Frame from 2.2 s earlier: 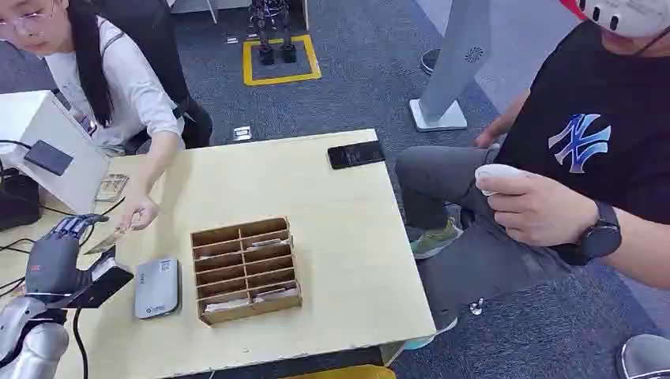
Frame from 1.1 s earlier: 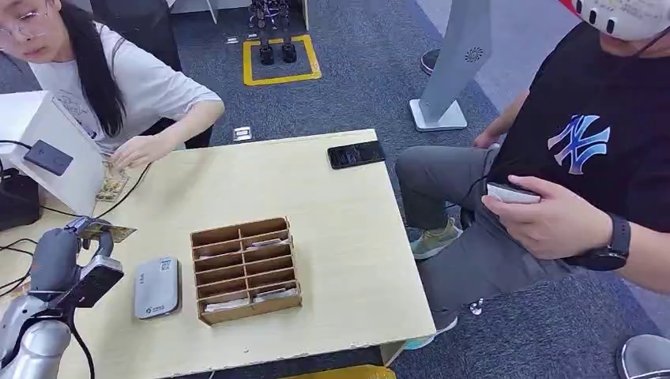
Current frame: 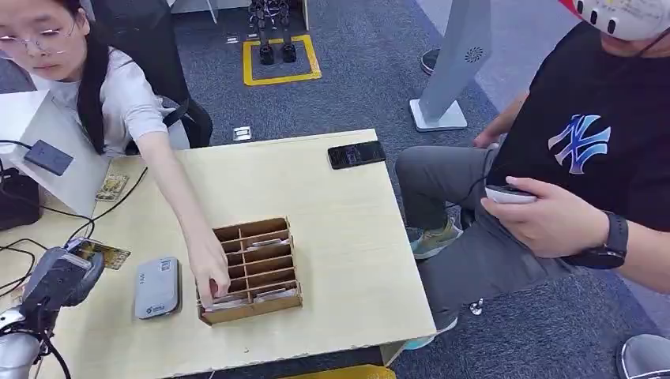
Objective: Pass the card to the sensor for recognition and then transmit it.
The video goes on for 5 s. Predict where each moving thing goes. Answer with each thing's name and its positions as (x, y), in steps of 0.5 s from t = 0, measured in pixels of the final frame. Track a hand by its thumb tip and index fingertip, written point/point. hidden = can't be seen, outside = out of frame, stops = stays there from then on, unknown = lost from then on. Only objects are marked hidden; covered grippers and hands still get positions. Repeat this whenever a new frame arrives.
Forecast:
gold printed card: (104, 254) (111, 263) (119, 271) (132, 271) (145, 267) (145, 267) (142, 265) (132, 249) (112, 231) (76, 211) (72, 206)
robot hand: (97, 254)/(90, 243) (107, 263)/(100, 251) (116, 272)/(109, 259) (129, 273)/(123, 260) (143, 269)/(136, 255) (143, 271)/(139, 257) (139, 270)/(140, 257) (128, 251)/(122, 245) (108, 232)/(96, 230) (72, 213)/(62, 208) (69, 208)/(65, 200)
woman's right-side hand: (222, 293)/(207, 305) (191, 254)/(182, 268) (160, 215)/(156, 231) (153, 206)/(156, 221) (159, 213)/(170, 227) (156, 213)/(170, 227) (155, 215)/(170, 227) (157, 215)/(170, 227) (160, 210)/(170, 225) (129, 190)/(140, 211) (82, 186)/(94, 204)
woman's left-side hand: outside outside outside outside (38, 65)/(34, 78) (40, 61)/(32, 71) (40, 58)/(34, 69) (39, 63)/(35, 76) (38, 69)/(37, 83) (38, 78)/(41, 90) (37, 76)/(40, 90)
operator's right-side hand: (507, 179)/(482, 201) (496, 175)/(472, 195) (485, 170)/(462, 190) (475, 177)/(454, 196) (465, 192)/(446, 213) (459, 205)/(442, 226) (460, 205)/(442, 226) (470, 184)/(446, 203) (472, 167)/(442, 184) (453, 170)/(417, 181) (453, 170)/(416, 177)

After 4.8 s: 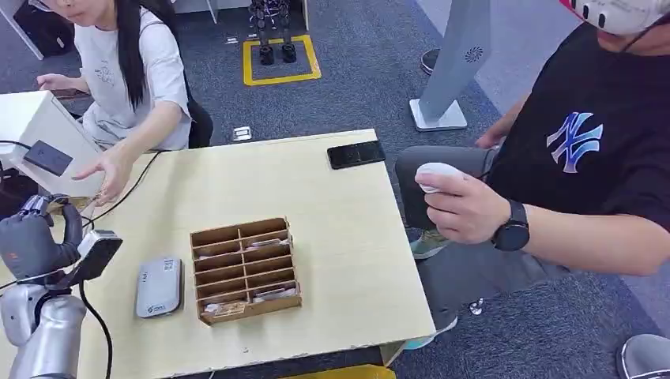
gold printed card: (71, 205) (73, 207) (83, 202) (92, 184) (104, 184) stops
robot hand: (68, 206)/(63, 199) (71, 209)/(67, 202) (81, 214)/(72, 196) (100, 222)/(36, 178) (106, 231)/(45, 181) (123, 323)/(98, 265) (157, 354)/(157, 300) (196, 370)/(217, 322) (236, 337)/(254, 291) (244, 333)/(261, 285) (247, 321)/(256, 269)
woman's right-side hand: (73, 177)/(95, 203) (96, 200)/(92, 206) (102, 200)/(99, 208) (114, 176)/(112, 182) (115, 170)/(116, 178) (113, 170)/(114, 181) (112, 174)/(116, 185) (111, 178)/(117, 187) stops
woman's left-side hand: (38, 79)/(42, 91) (37, 73)/(38, 88) (35, 58)/(38, 73) (28, 59)/(27, 71) (27, 51)/(27, 65) (29, 44)/(25, 57) (35, 41)/(28, 55) (42, 39)/(31, 54) stops
operator's right-side hand: (452, 172)/(416, 178) (454, 168)/(417, 175) (464, 166)/(426, 174) (556, 150)/(520, 155) (601, 144)/(565, 150) (597, 150)/(562, 156) (573, 147)/(540, 153) (543, 141)/(513, 148) (527, 143)/(497, 150) (517, 154)/(488, 160) (515, 158)/(486, 165)

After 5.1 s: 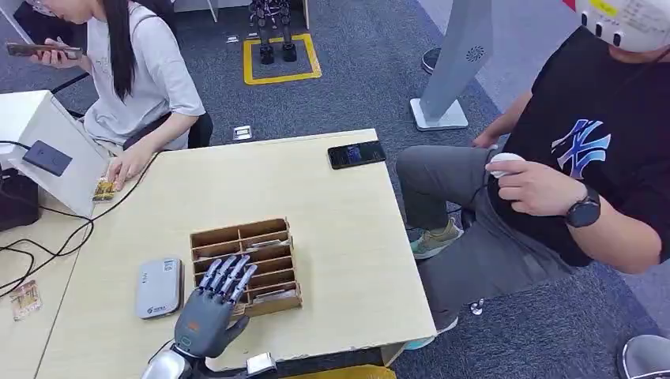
tan printed card: (225, 309) (225, 309) (225, 309) (225, 309) (225, 309) (225, 309) (223, 311) (221, 310) (115, 267) hidden (38, 193)
wooden card organizer: (246, 270) (246, 270) (246, 270) (246, 270) (246, 270) (246, 270) (245, 272) (244, 274) (229, 278) stops
robot hand: (247, 318)/(255, 266) (242, 318)/(248, 265) (245, 326)/(249, 270) (241, 330)/(247, 275) (237, 334)/(244, 280) (232, 334)/(242, 280) (223, 317)/(229, 307) (222, 316)/(225, 305) (106, 268)/(112, 259) (9, 237)/(23, 227) (27, 200)/(24, 190)
woman's right-side hand: (109, 179)/(116, 189) (109, 179)/(115, 188) (61, 58)/(51, 66) (52, 51)/(36, 58) (44, 44)/(21, 49) (44, 47)/(17, 51) (43, 47)/(17, 50) (43, 46)/(15, 49) (44, 57)/(16, 66) (65, 76)/(65, 89) (40, 155)/(59, 184)
woman's left-side hand: (46, 41)/(31, 58) (41, 39)/(35, 60) (32, 32)/(23, 48) outside outside outside outside outside (28, 58)/(19, 71) (30, 84)/(47, 93) (26, 73)/(29, 88)
operator's right-side hand: (515, 159)/(486, 166) (534, 147)/(504, 152) (538, 143)/(509, 149) (535, 149)/(506, 154) (533, 154)/(502, 160) (535, 155)/(507, 163) (533, 156)/(504, 165) (600, 92)/(563, 107) (608, 84)/(571, 99) (484, 158)/(451, 176) (469, 164)/(436, 183)

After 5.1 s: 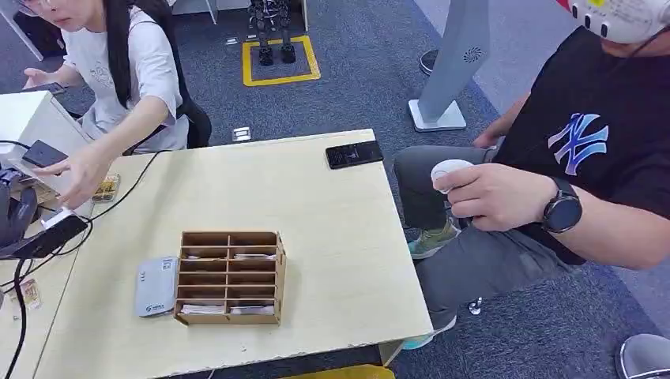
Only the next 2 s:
tan printed card: (38, 193) (65, 199) (85, 199) (101, 193) (106, 190)
robot hand: (30, 193)/(24, 182) (64, 201)/(72, 187) (72, 222)/(61, 186) (69, 246)/(37, 189) outside
woman's right-side hand: (36, 171)/(58, 203) (78, 190)/(75, 203) (94, 188)/(93, 198) (99, 177)/(98, 189) (101, 178)/(108, 191)
woman's left-side hand: (25, 71)/(25, 87) (26, 55)/(22, 71) (33, 41)/(22, 55) (41, 32)/(24, 47) (49, 26)/(33, 41)
operator's right-side hand: (466, 165)/(433, 184) (493, 197)/(460, 220) (532, 239)/(502, 270) outside (612, 366)/(620, 377)

